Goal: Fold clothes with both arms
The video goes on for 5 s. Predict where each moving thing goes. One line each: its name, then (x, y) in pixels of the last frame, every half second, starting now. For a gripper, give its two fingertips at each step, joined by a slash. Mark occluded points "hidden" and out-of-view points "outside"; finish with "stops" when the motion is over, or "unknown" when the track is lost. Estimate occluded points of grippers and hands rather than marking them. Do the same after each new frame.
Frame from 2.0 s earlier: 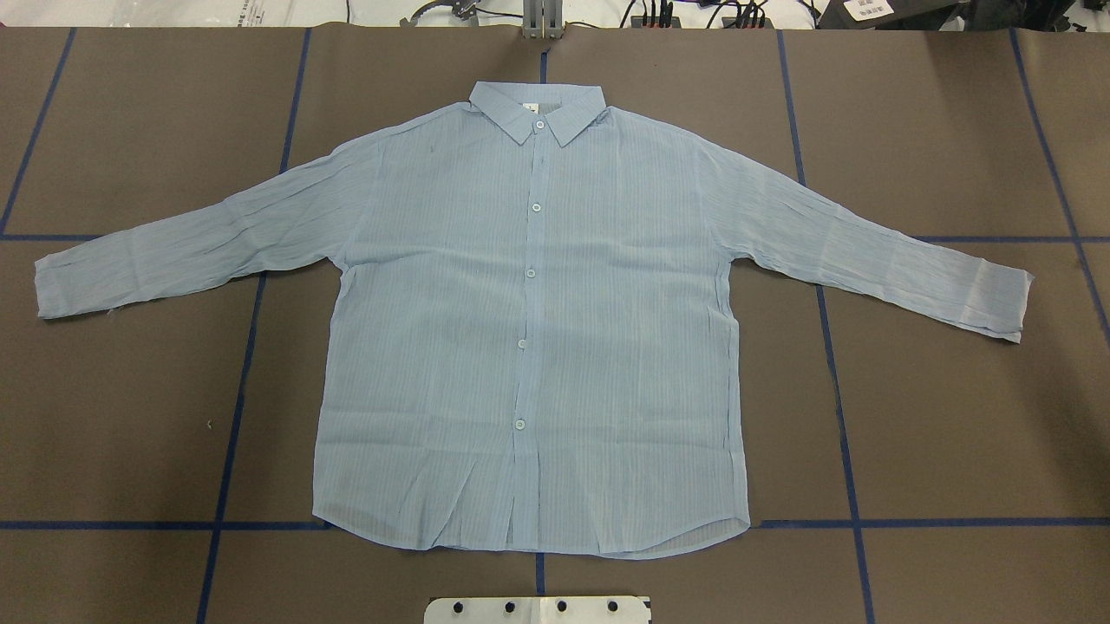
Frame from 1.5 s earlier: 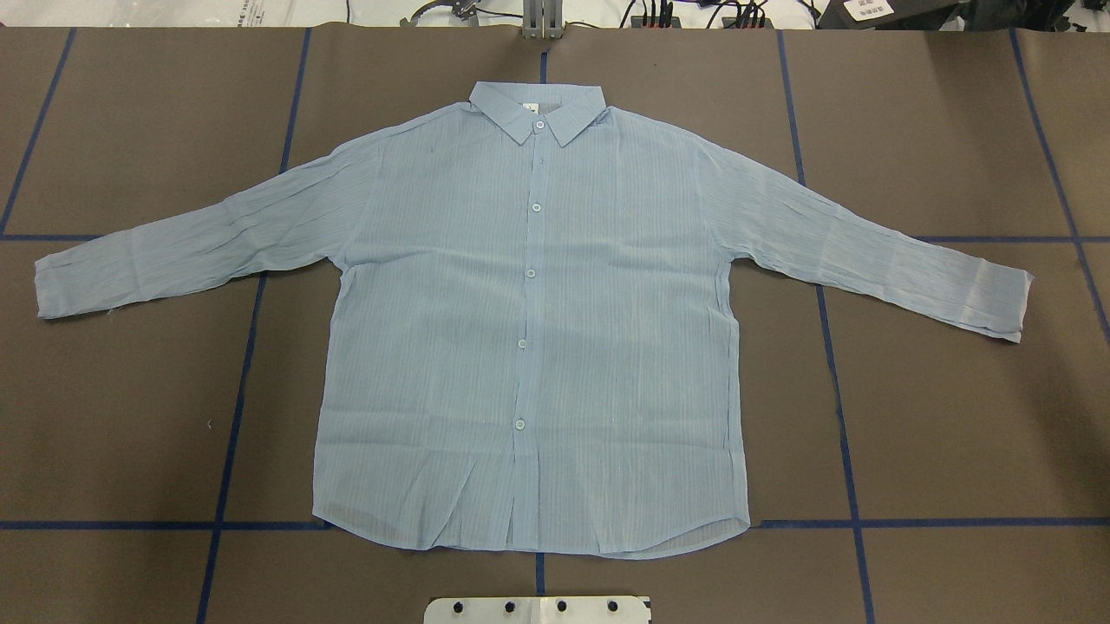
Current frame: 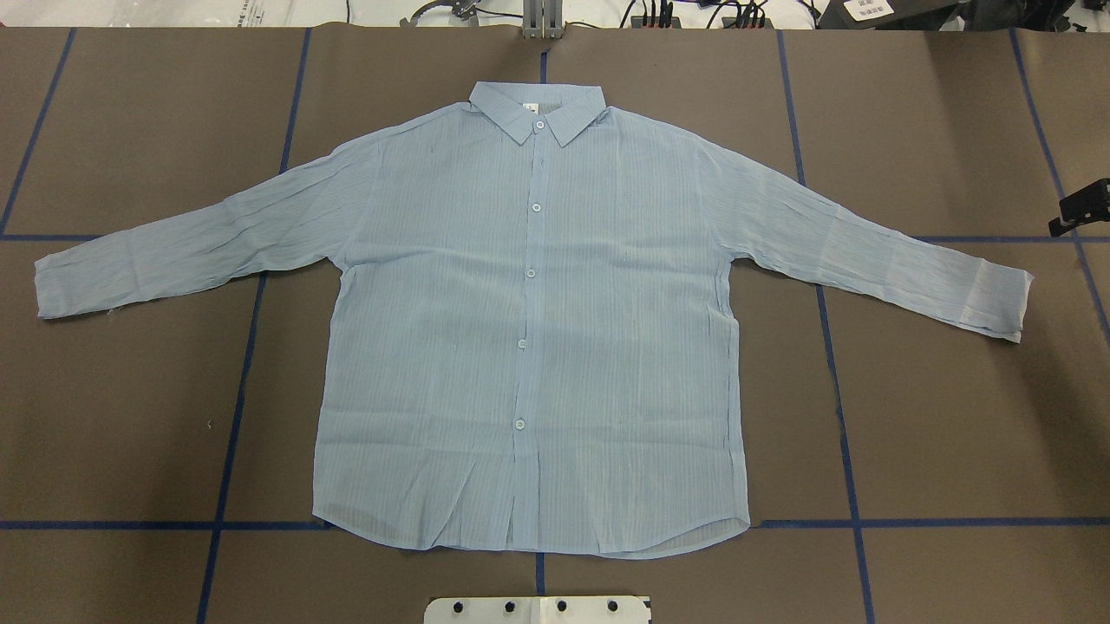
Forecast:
light blue button-up shirt: (534, 314) (534, 314) (534, 314) (534, 314) (534, 314) (534, 314) (534, 314) (526, 314) (512, 316) (500, 317) (497, 317)
robot's right gripper: (1047, 231)/(1105, 236) (1021, 251)/(1077, 255) (1005, 261)/(1059, 264) (991, 269)/(1042, 271) (996, 277)/(1037, 279) (1018, 280)/(1020, 281) (1010, 260)/(1010, 260) (909, 231)/(910, 231) (684, 193)/(685, 193) (510, 169)/(511, 169) (455, 180)/(456, 181)

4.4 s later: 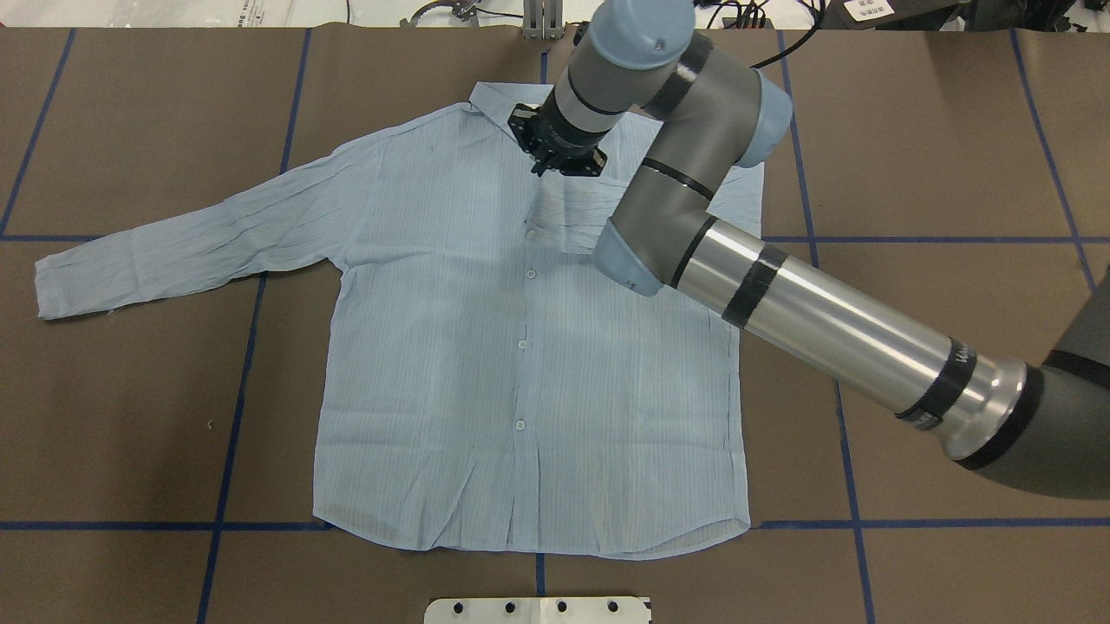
robot's left gripper: outside outside outside outside outside outside/(11, 241) (11, 291)/(65, 285) (6, 316)/(52, 310) (24, 323)/(65, 317) (40, 320)/(55, 318) (79, 282)/(80, 282)
robot's right gripper: (542, 170)/(542, 170) (464, 178)/(465, 178) (437, 184)/(443, 187) (397, 173)/(446, 202) (452, 163)/(512, 201) (580, 156)/(638, 191) (635, 154)/(694, 187) (647, 156)/(705, 189) (657, 153)/(715, 186) (665, 155)/(724, 188) (683, 157)/(741, 191)

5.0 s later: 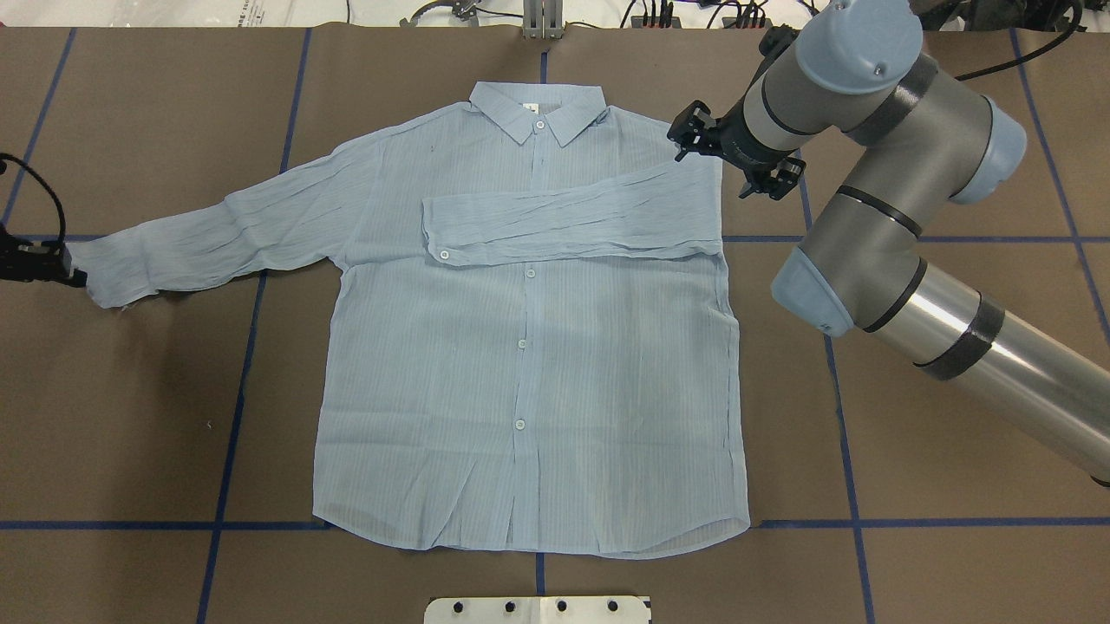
light blue button-up shirt: (499, 317) (511, 318) (523, 323) (534, 329) stops
robot's left gripper: (88, 274)/(88, 274) (239, 177)/(239, 177) (472, 180)/(473, 179) (623, 220)/(623, 219) (650, 242)/(658, 237) (610, 254)/(659, 226) (460, 246)/(513, 230) (405, 222)/(458, 211) (397, 225)/(451, 213) (391, 230)/(444, 219) (388, 233)/(442, 222)
robot's right gripper: (686, 157)/(744, 190) (742, 160)/(803, 186) (816, 158)/(879, 178) (872, 183)/(939, 199) (876, 193)/(943, 209) (830, 225)/(895, 246) (738, 322)/(800, 359) (704, 451)/(762, 497) (714, 484)/(768, 527) (719, 488)/(770, 529) (723, 494)/(762, 525)

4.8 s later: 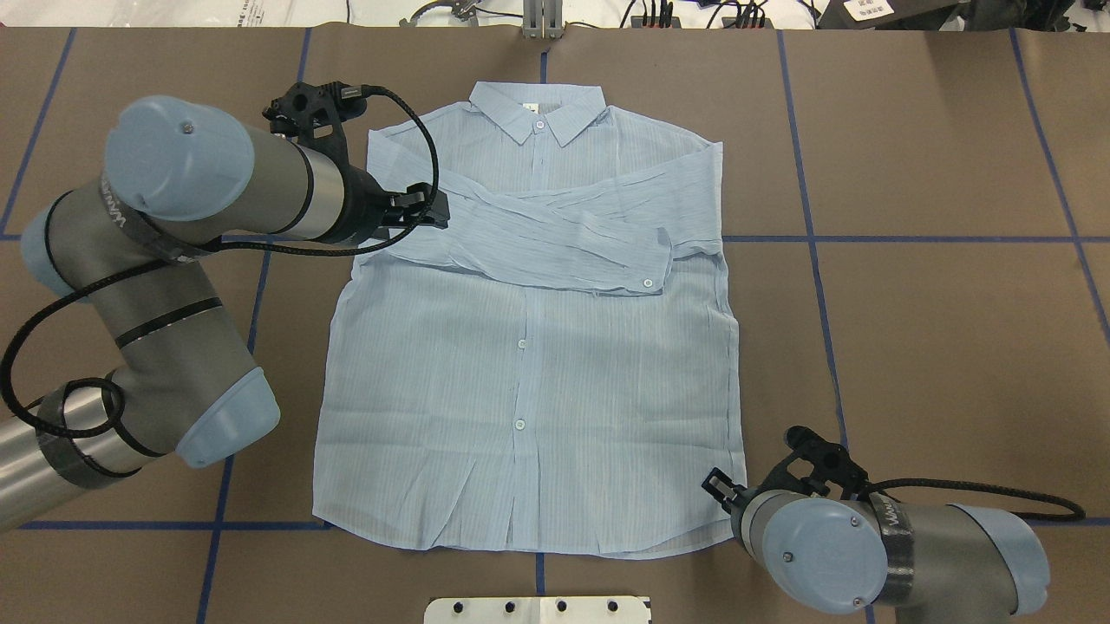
robot's left gripper: (389, 232)/(442, 221) (388, 234)/(441, 223) (371, 246)/(424, 235) (285, 373)/(337, 362) (273, 510)/(320, 494) (303, 548)/(348, 532) (304, 537)/(345, 523) (303, 518)/(340, 507) (315, 515)/(344, 506) (336, 508)/(337, 508) (345, 529)/(345, 529)
robot's right gripper: (720, 490)/(767, 527) (727, 499)/(756, 522) (737, 516)/(737, 516) (735, 524)/(735, 525) (735, 527)/(735, 527) (735, 522)/(736, 523) (736, 521)/(736, 521) (736, 521)/(737, 521) (739, 520)/(739, 520) (742, 520)/(742, 520) (772, 531)/(772, 531)

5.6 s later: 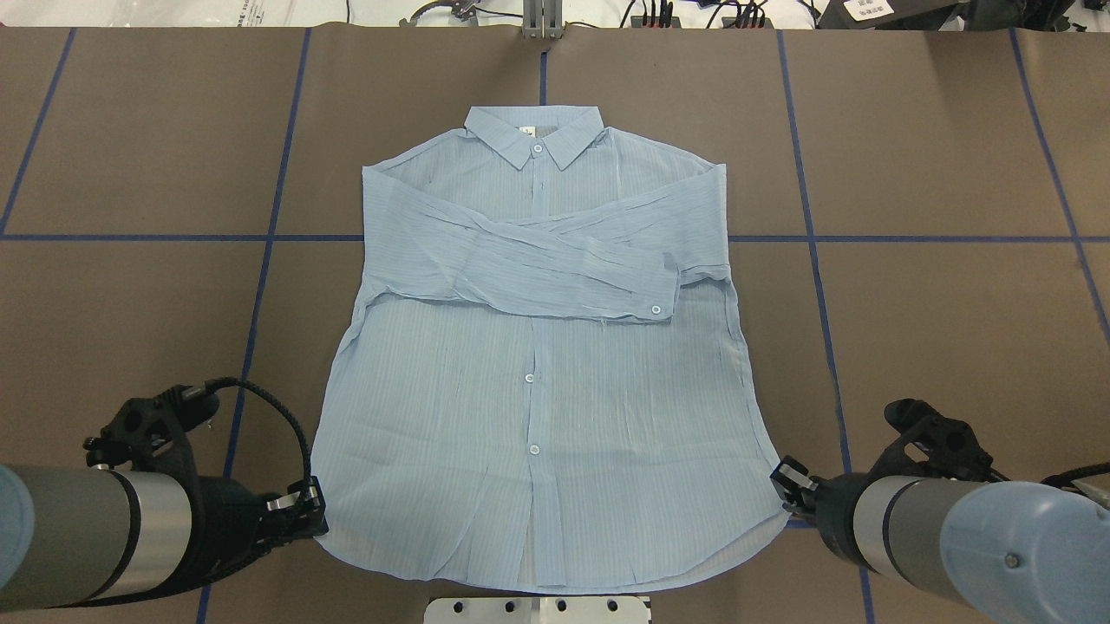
light blue button-up shirt: (545, 364) (545, 311) (541, 262) (543, 246) (541, 240) stops
robot's left gripper: (325, 520)/(325, 520) (354, 363)/(354, 363) (342, 257)/(342, 257) (360, 205)/(360, 205) (371, 192)/(371, 192) (366, 170)/(366, 170) (364, 164)/(364, 164) (357, 166)/(370, 159) (335, 133)/(359, 119) (317, 115)/(341, 102) (298, 103)/(324, 90)
robot's right gripper: (790, 500)/(790, 500) (765, 381)/(765, 382) (758, 282)/(758, 283) (748, 214)/(749, 214) (731, 186)/(731, 186) (722, 169)/(722, 169) (731, 168)/(731, 168) (711, 152)/(739, 175) (721, 177)/(768, 217) (724, 265)/(770, 309) (716, 298)/(757, 337)

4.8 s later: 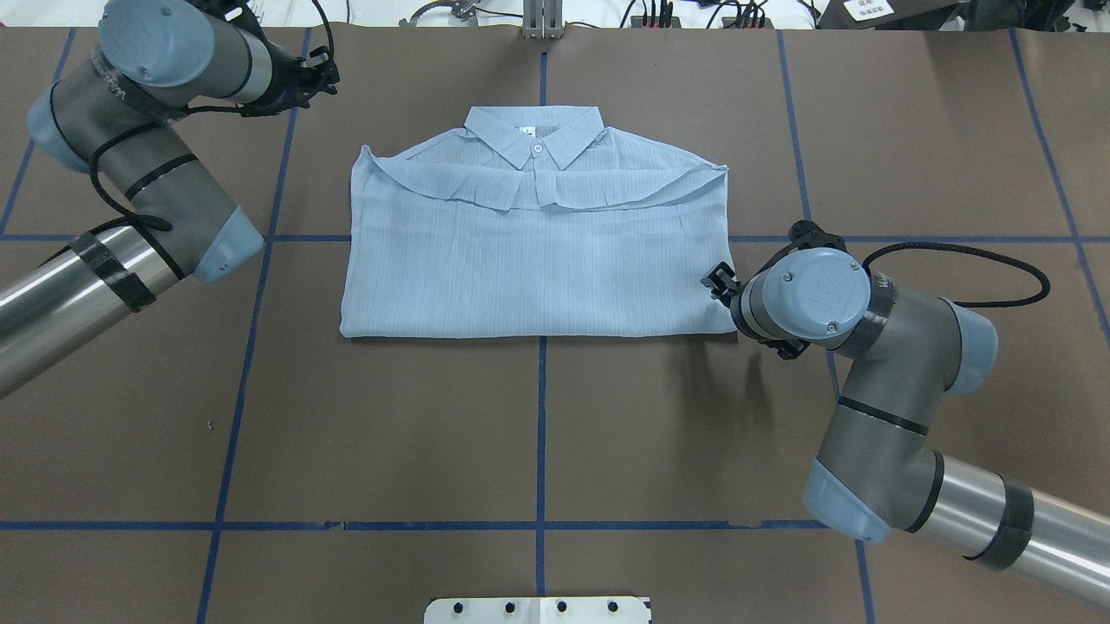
light blue button-up shirt: (539, 234) (539, 234) (541, 235) (605, 344) (648, 418) (649, 421) (649, 421) (649, 421) (649, 421) (594, 395) (510, 319)
robot's left gripper: (304, 104)/(329, 91) (293, 106)/(318, 94) (288, 111)/(313, 98) (300, 137)/(325, 124) (351, 248)/(385, 233) (386, 379)/(446, 349) (419, 423)/(470, 398) (427, 417)/(466, 398) (434, 386)/(437, 384) (401, 287)/(402, 287) (388, 147)/(389, 147)
robot's right gripper: (718, 293)/(763, 335) (723, 306)/(744, 325) (738, 318)/(739, 319) (757, 513)/(758, 514) outside (732, 496)/(804, 550) (724, 301)/(789, 348) (732, 253)/(797, 294) (734, 250)/(800, 290) (734, 249)/(800, 289) (702, 254)/(764, 298)

